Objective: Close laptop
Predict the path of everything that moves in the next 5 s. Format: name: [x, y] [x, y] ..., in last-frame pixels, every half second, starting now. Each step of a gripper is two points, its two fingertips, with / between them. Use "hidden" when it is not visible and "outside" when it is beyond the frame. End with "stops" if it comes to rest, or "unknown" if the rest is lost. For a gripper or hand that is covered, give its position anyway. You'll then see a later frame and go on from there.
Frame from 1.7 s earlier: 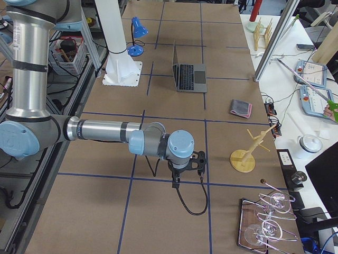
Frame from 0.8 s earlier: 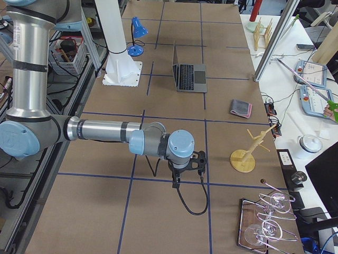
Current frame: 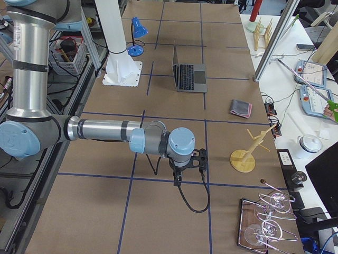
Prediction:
robot's left gripper: outside outside outside [185, 4]/[186, 7] [176, 18]/[176, 20] [169, 26]/[169, 26] [162, 32]/[162, 32] [159, 40]/[159, 40] [161, 45]/[161, 45] [166, 48]/[166, 48] [173, 49]/[173, 49]
robot's right gripper: [178, 161]/[177, 181] [181, 159]/[181, 178] [184, 155]/[184, 175] [186, 151]/[186, 170] [193, 142]/[193, 159] [188, 120]/[188, 123] [174, 94]/[174, 94] [166, 84]/[166, 84] [164, 75]/[164, 75] [165, 70]/[165, 70] [170, 71]/[170, 71]

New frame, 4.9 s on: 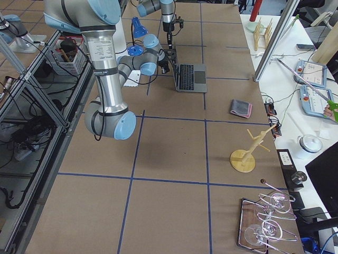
robot's left gripper: [171, 49]/[171, 49] [180, 49]/[180, 49] [185, 51]/[185, 51] [192, 55]/[192, 55] [195, 59]/[195, 59] [197, 62]/[197, 62] [198, 65]/[198, 65] [198, 66]/[198, 66] [199, 63]/[200, 65] [205, 42]/[208, 46] [206, 21]/[207, 25]
robot's right gripper: [169, 71]/[169, 71] [177, 72]/[177, 72] [186, 73]/[186, 73] [193, 75]/[193, 75] [196, 79]/[196, 79] [200, 79]/[200, 79] [204, 74]/[204, 75] [209, 67]/[207, 77] [213, 66]/[210, 79] [210, 73]/[208, 86] [197, 99]/[200, 112]

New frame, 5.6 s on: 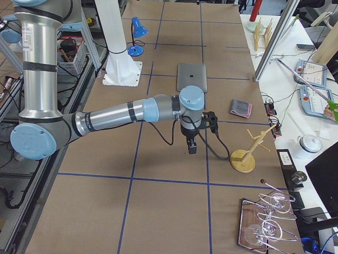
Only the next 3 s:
robot's left gripper: outside/[198, 4] outside outside/[190, 0] stops
robot's right gripper: [187, 135]/[191, 152] [179, 153]/[181, 171] [173, 164]/[173, 183] [171, 169]/[171, 188] stops

